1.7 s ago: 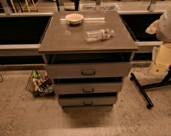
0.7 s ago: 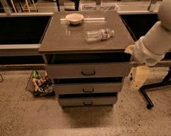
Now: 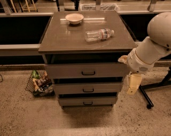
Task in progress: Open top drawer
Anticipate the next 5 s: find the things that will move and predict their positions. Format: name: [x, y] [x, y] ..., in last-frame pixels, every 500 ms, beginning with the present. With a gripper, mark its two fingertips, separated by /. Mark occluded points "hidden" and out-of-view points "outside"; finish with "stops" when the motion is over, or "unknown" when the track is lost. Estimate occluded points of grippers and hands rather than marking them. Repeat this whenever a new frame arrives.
robot gripper: [118, 60]/[129, 94] [114, 61]/[126, 93] [110, 63]/[124, 91] [108, 63]/[122, 90] [110, 62]/[122, 87] [110, 60]/[121, 85] [109, 59]/[119, 83] [107, 60]/[117, 82] [106, 61]/[114, 80] [107, 62]/[112, 78] [107, 64]/[110, 75]

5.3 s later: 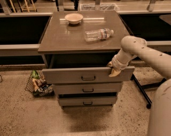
grey drawer with black handle: [88, 70] [89, 70] [89, 70] [89, 70] [89, 71] [89, 71] [89, 73] [89, 74] [90, 75] [90, 76] [90, 77]
robot gripper: [107, 66]/[109, 76] [107, 66]/[110, 76] [107, 66]/[111, 78] [106, 67]/[111, 80] [105, 68]/[112, 83] [104, 68]/[112, 86] [105, 72]/[110, 85] [107, 75]/[109, 84] [107, 78]/[110, 86] [108, 79]/[110, 88] [108, 81]/[111, 90]

